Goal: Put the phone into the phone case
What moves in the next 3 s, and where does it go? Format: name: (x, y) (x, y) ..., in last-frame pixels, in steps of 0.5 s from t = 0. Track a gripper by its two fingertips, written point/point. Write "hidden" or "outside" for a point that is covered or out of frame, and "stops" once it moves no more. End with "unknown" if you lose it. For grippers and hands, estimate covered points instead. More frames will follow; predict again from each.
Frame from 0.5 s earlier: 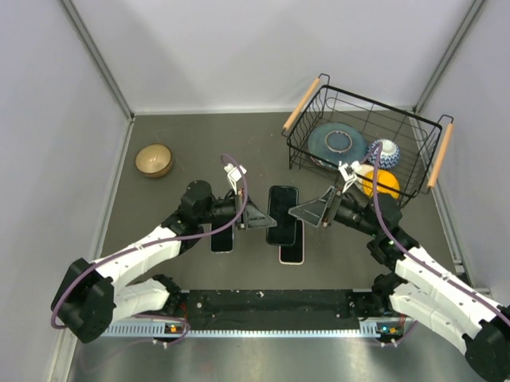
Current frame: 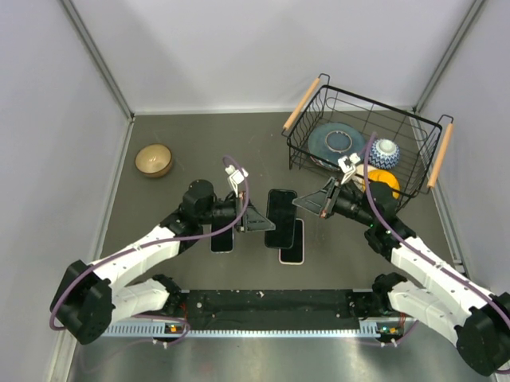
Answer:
black phone in black case: (280, 219) (276, 228) (270, 236) (263, 239) stops
robot's left gripper: (274, 226)/(275, 226) (261, 225)/(268, 225) (228, 209)/(250, 210) (213, 211)/(237, 215) (213, 213)/(237, 218) (218, 200)/(237, 210) (223, 200)/(239, 211)
robot's right gripper: (294, 201)/(294, 201) (291, 204)/(291, 204) (280, 221)/(280, 221) (271, 222)/(272, 222) (271, 208)/(284, 210) (319, 206)/(338, 200) (329, 216)/(347, 210)

